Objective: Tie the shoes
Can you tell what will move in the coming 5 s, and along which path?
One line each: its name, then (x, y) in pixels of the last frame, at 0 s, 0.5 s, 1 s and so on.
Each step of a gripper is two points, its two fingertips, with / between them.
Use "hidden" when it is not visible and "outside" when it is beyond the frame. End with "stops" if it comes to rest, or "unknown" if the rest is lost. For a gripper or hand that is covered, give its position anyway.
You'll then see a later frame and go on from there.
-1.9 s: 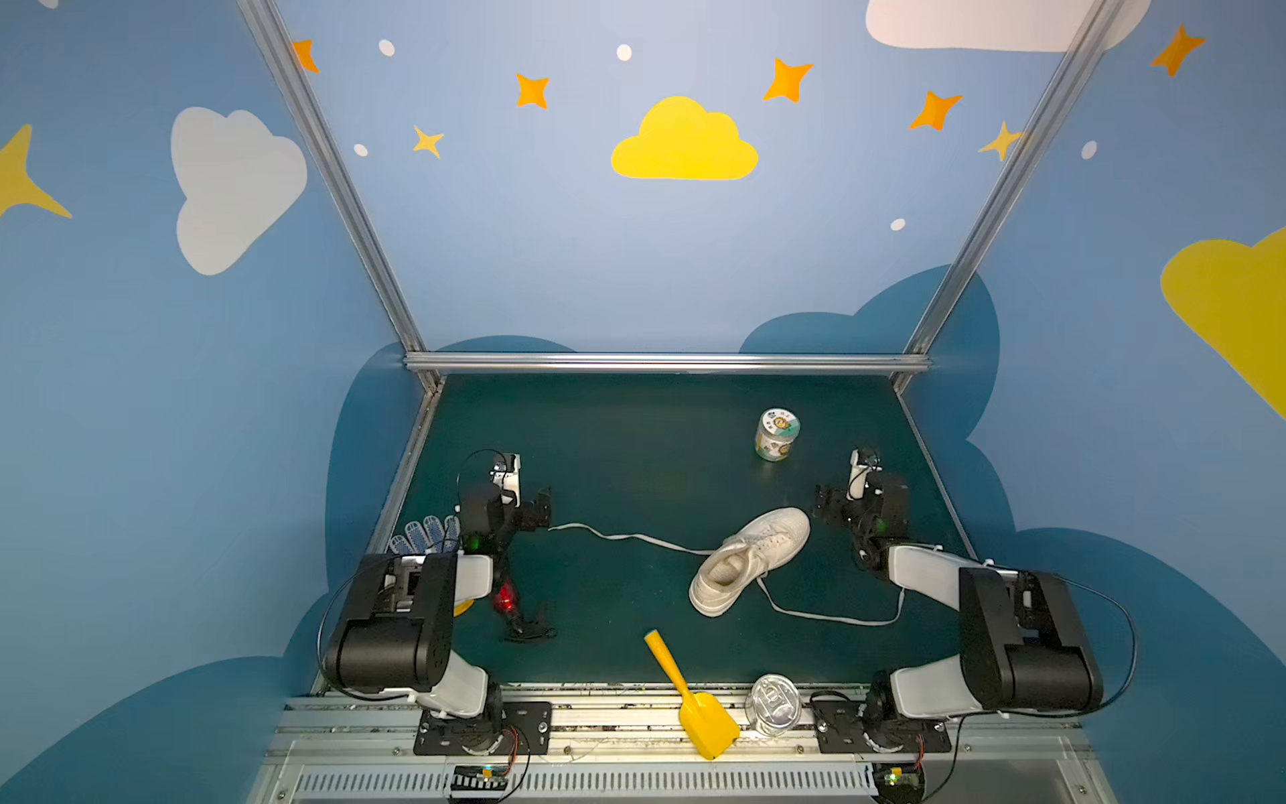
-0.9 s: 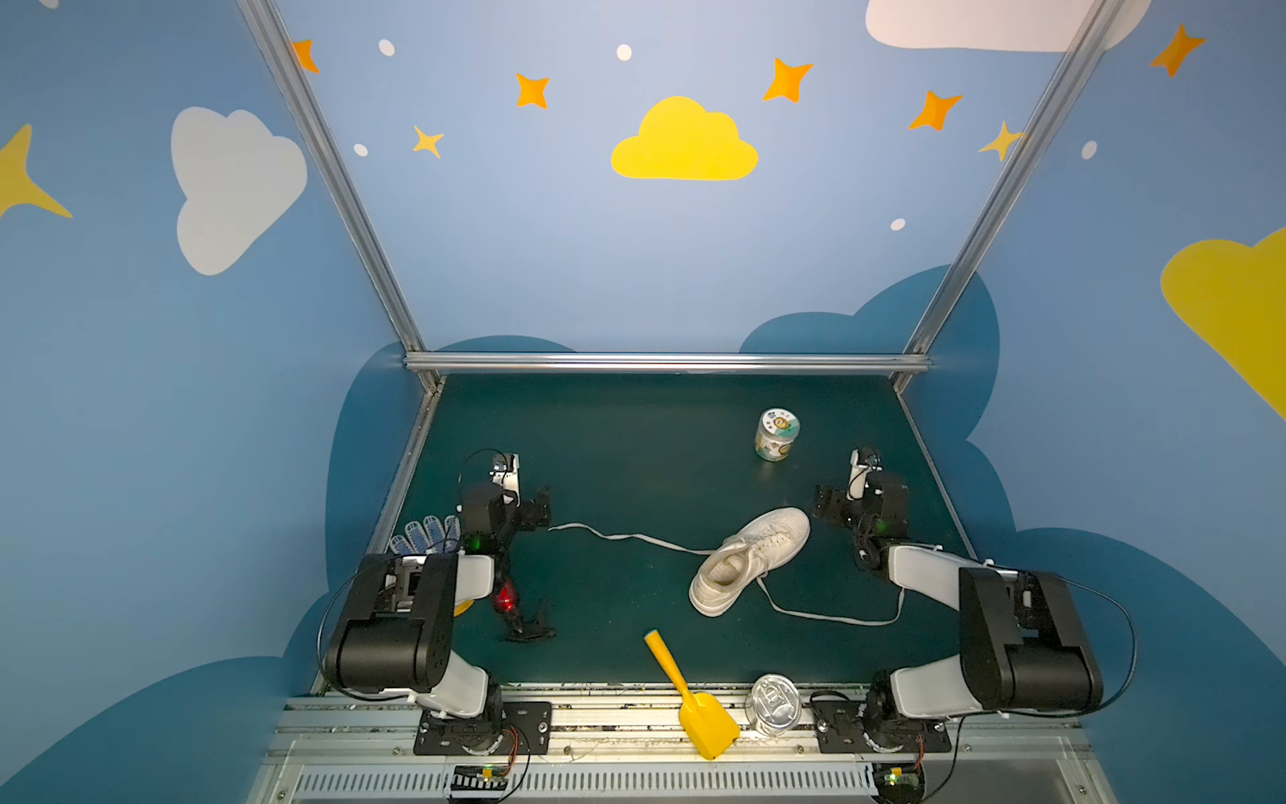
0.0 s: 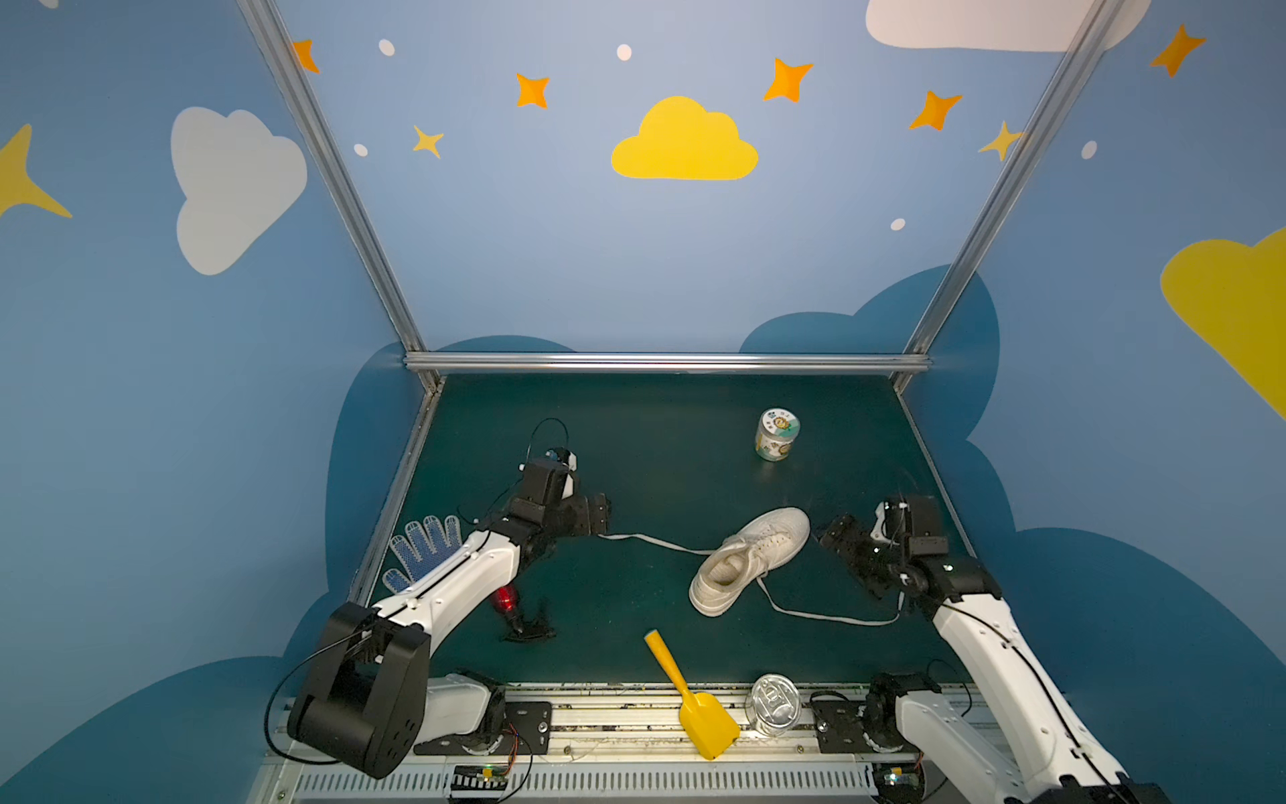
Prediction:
white sneaker: (745, 559) (745, 559) (745, 559) (725, 552) (715, 549) (708, 546) stops
white shoelace: (739, 569) (739, 569) (739, 569) (743, 567) (739, 563) (734, 559) (731, 557) (731, 557) (731, 557) (731, 557) (727, 546)
left gripper: (609, 529)/(609, 498) (625, 547)/(625, 515) (625, 547)/(625, 515) (633, 543)/(633, 510) (631, 545)/(631, 511) (626, 547)/(626, 513) stops
right gripper: (822, 541)/(840, 519) (784, 585)/(764, 541) (770, 577)/(753, 535) (756, 563)/(728, 523) (780, 571)/(751, 529) (812, 583)/(785, 540) (854, 609)/(828, 560) (873, 624)/(849, 574) (862, 621)/(846, 582) (850, 615)/(844, 595) (860, 569)/(857, 560)

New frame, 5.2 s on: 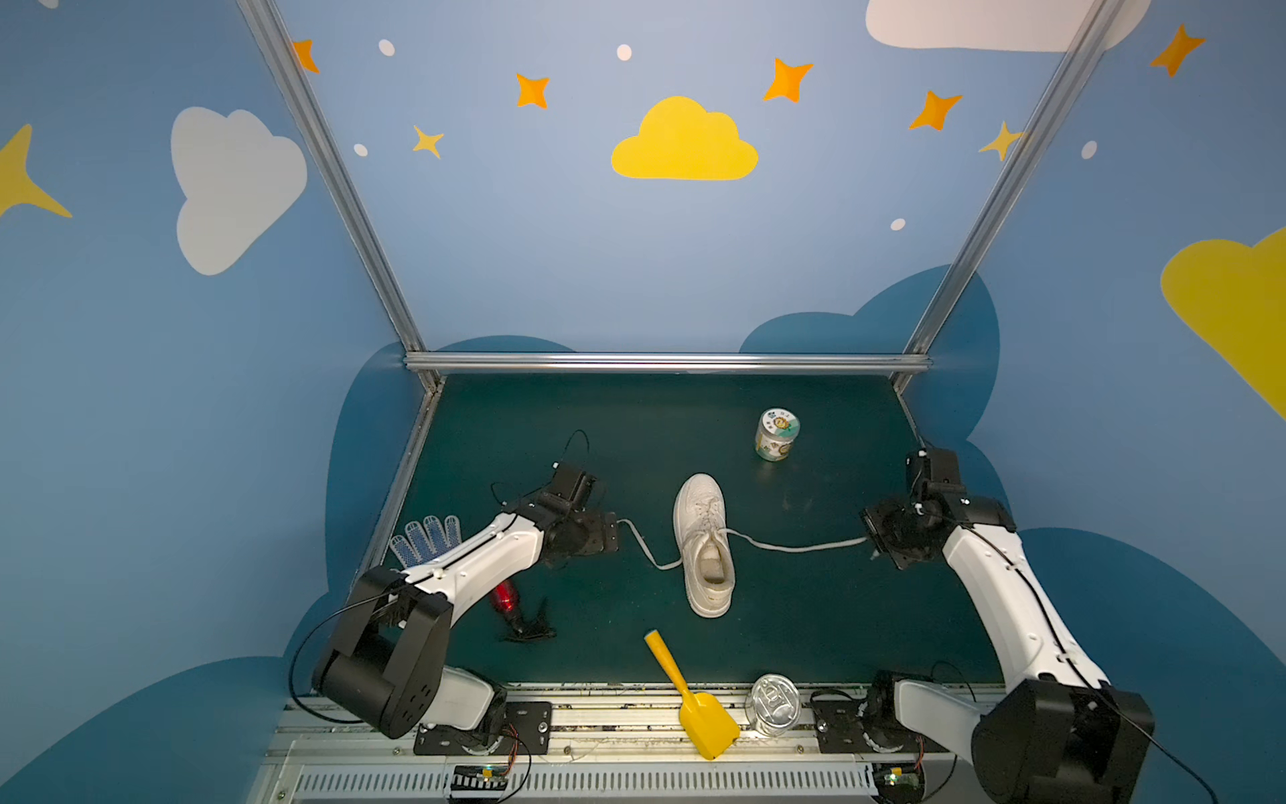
white shoelace: (723, 539) (701, 523) (675, 514) (667, 515) (665, 519) (665, 523) (665, 523) (665, 523) (665, 523) (677, 502) (702, 500)
left gripper: (617, 549)/(617, 515) (599, 545)/(595, 511) (594, 552)/(590, 519) (594, 556)/(590, 523) (595, 554)/(591, 525) (595, 539)/(591, 515) (595, 530)/(597, 514) (589, 527)/(596, 518) (581, 527)/(587, 525) (646, 439)/(652, 439) (764, 461)/(770, 461)
right gripper: (870, 541)/(866, 533) (764, 446)/(762, 438) (675, 454)/(673, 448) (639, 466)/(637, 460) (632, 471)/(630, 462) (667, 464)/(667, 440) (695, 451)/(701, 425) (711, 461)/(717, 433) (731, 462)/(739, 436) (798, 477)/(813, 453) (863, 488)/(880, 468)

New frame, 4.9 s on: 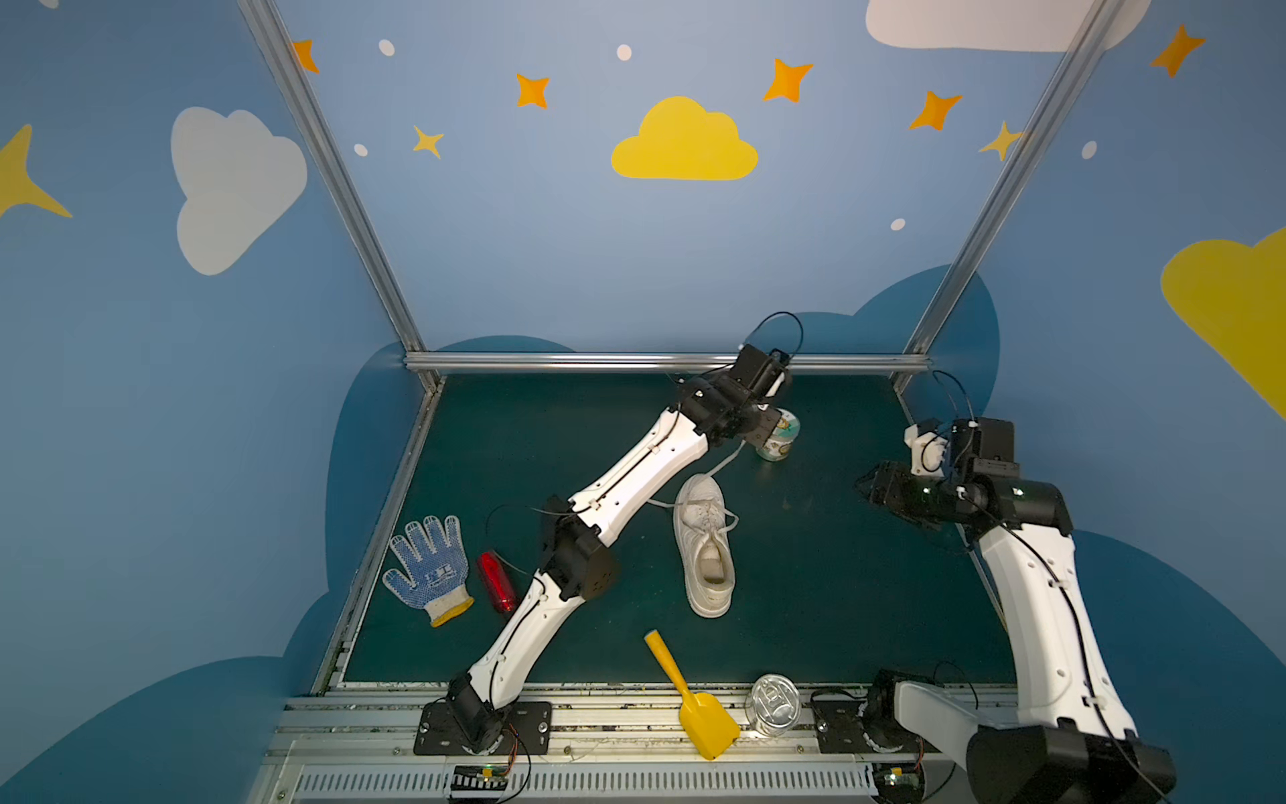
white shoelace: (699, 496) (715, 512) (723, 523) (730, 531) stops
left gripper: (752, 444)/(758, 444) (812, 528)/(818, 526) (821, 576)/(829, 574) (810, 572)/(835, 559) (790, 520)/(811, 501) (757, 500)/(776, 479) (716, 503)/(732, 481) (675, 507)/(689, 482) stops
right gripper: (854, 488)/(872, 468) (898, 488)/(911, 468) (901, 486)/(914, 466) (896, 489)/(904, 468) (888, 522)/(874, 497) (874, 544)/(851, 516) (858, 559)/(834, 528) (842, 575)/(816, 541) (864, 613)/(830, 569) (832, 601)/(808, 569) (813, 559)/(788, 533)

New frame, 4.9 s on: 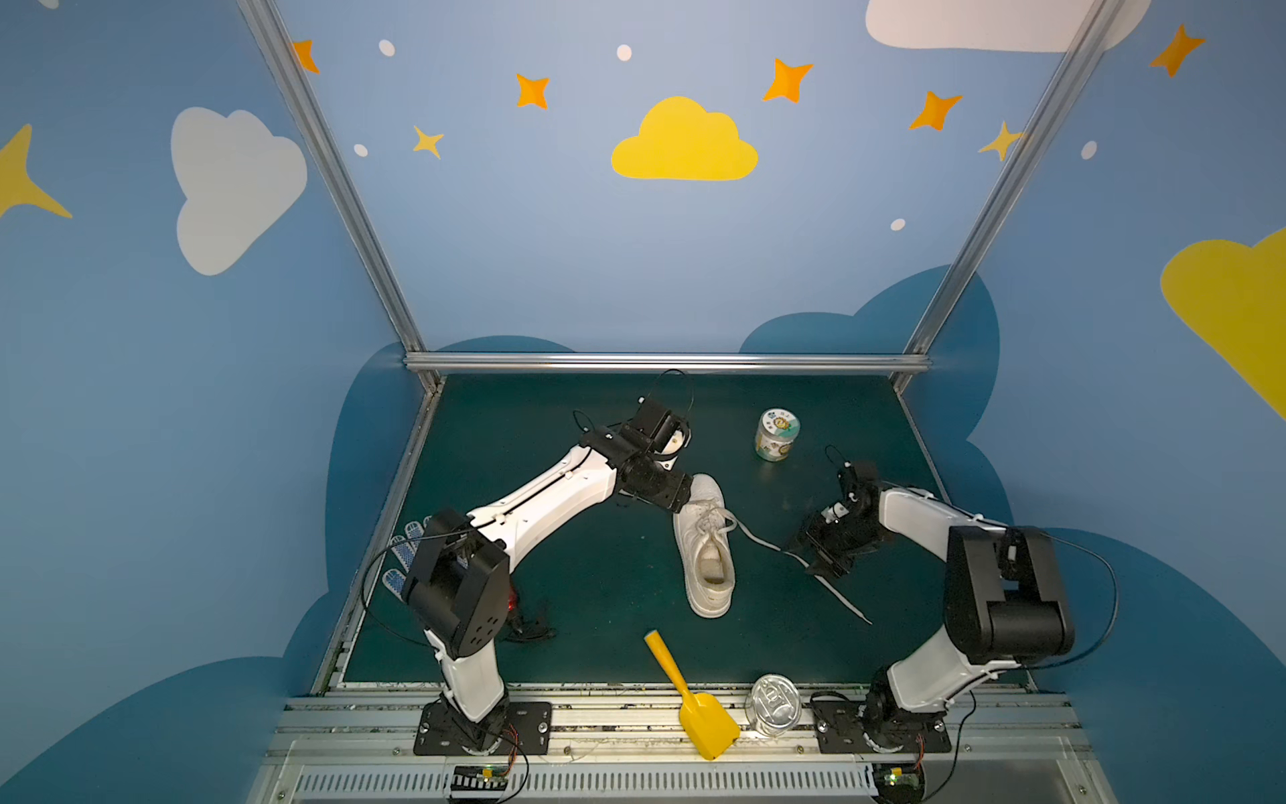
white shoelace: (737, 533) (733, 519) (733, 519) (733, 519) (732, 519) (730, 520) (729, 521) (729, 521) (726, 519) (717, 517) (705, 513)
left gripper: (677, 511)/(691, 486) (675, 513)/(689, 488) (675, 513)/(689, 488) (679, 513)/(693, 487) (683, 511)/(697, 485) (685, 511)/(699, 484) (684, 511)/(698, 484) (682, 511)/(696, 484) (680, 514)/(694, 488) (689, 533)/(701, 507) (703, 529)/(713, 505)
right gripper: (812, 573)/(788, 545) (820, 505)/(792, 484) (854, 567)/(830, 545) (847, 574)/(824, 550) (830, 580)/(813, 556) (816, 581)/(803, 560) (815, 581)/(803, 562) (817, 581)/(805, 563) (810, 576)/(803, 561) (784, 563)/(782, 557) (752, 535)/(752, 529)

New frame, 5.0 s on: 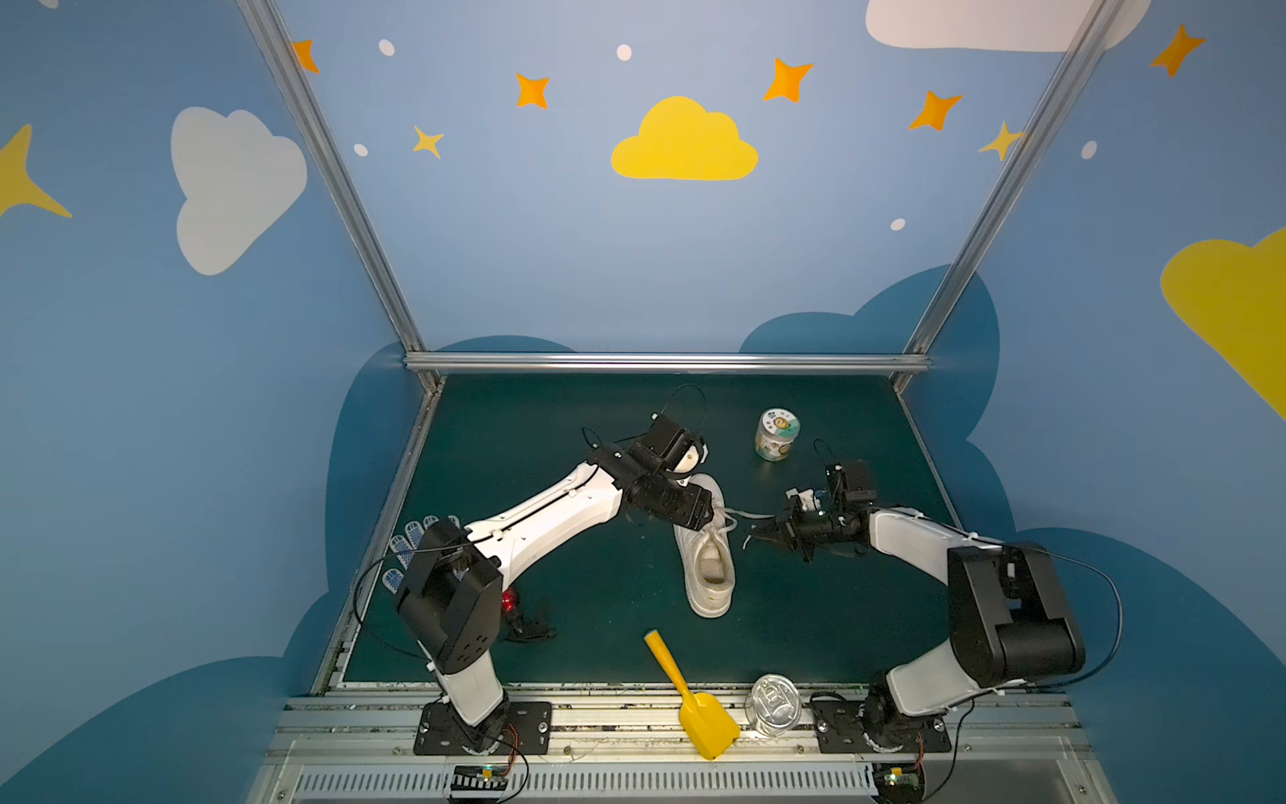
left gripper: (703, 529)/(713, 505) (705, 529)/(715, 505) (704, 527)/(710, 505) (707, 520)/(712, 503) (711, 514)/(715, 501) (714, 511)/(718, 500) (712, 513)/(716, 504) (703, 513)/(707, 507) (695, 505)/(699, 498) (702, 473)/(704, 467) (711, 449)/(713, 443)
right gripper: (752, 535)/(752, 529) (735, 535)/(735, 529) (730, 516)/(730, 510) (725, 509)/(725, 503) (722, 505)/(722, 498) (721, 504)/(721, 497) (723, 508)/(723, 502) (726, 518)/(726, 511) (733, 531)/(735, 523) (767, 531)/(771, 519) (785, 511)/(787, 501)

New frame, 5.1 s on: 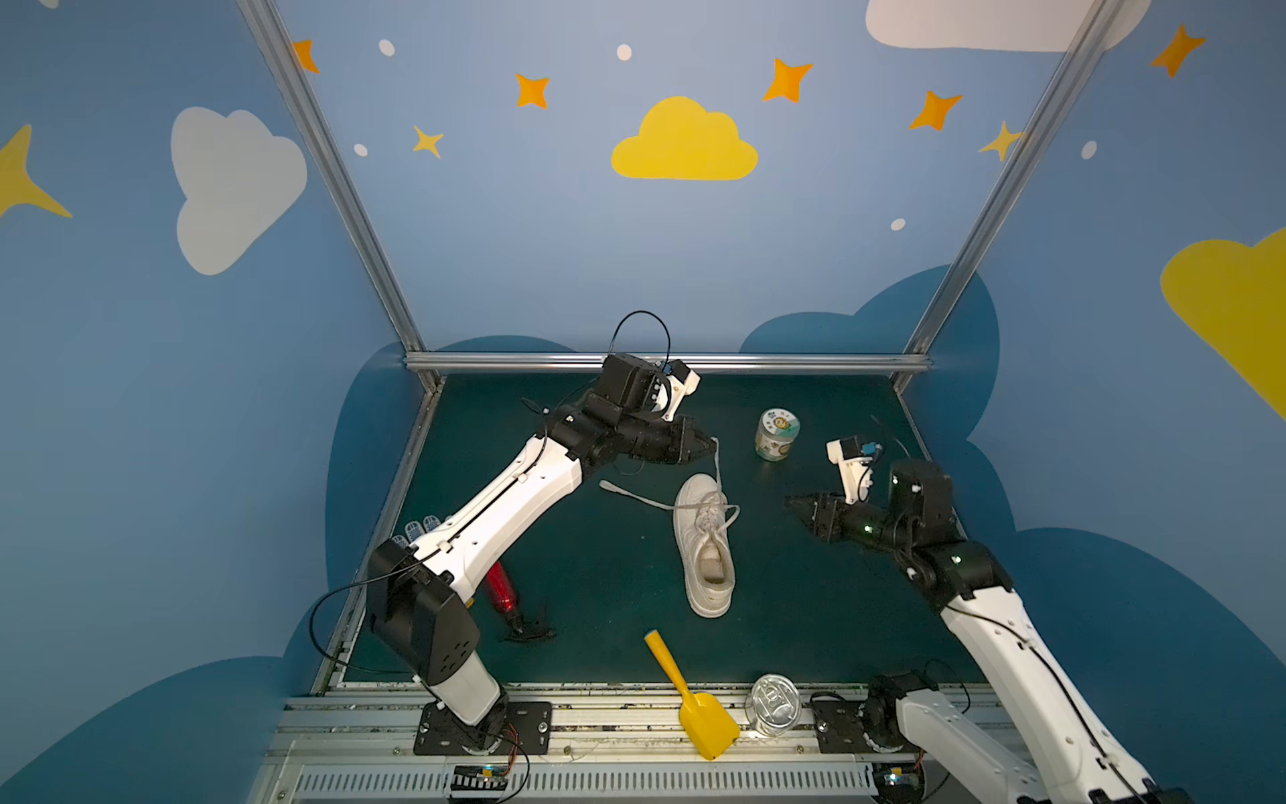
left gripper: (713, 444)/(715, 438) (715, 440)/(717, 434) (713, 442)/(715, 436) (677, 477)/(684, 462) (635, 513)/(650, 498) (630, 514)/(644, 502) (632, 508)/(645, 499) (628, 506)/(638, 500) (619, 504)/(627, 502) (609, 500)/(615, 498) (597, 496)/(603, 494)
right gripper: (788, 507)/(790, 496) (749, 482)/(749, 470) (709, 474)/(713, 464) (716, 469)/(719, 461) (724, 467)/(726, 460) (735, 465)/(737, 459) (741, 464)/(743, 458) (744, 466)/(746, 460) (748, 469)/(750, 463) (758, 472)/(760, 465) (792, 478)/(794, 470)

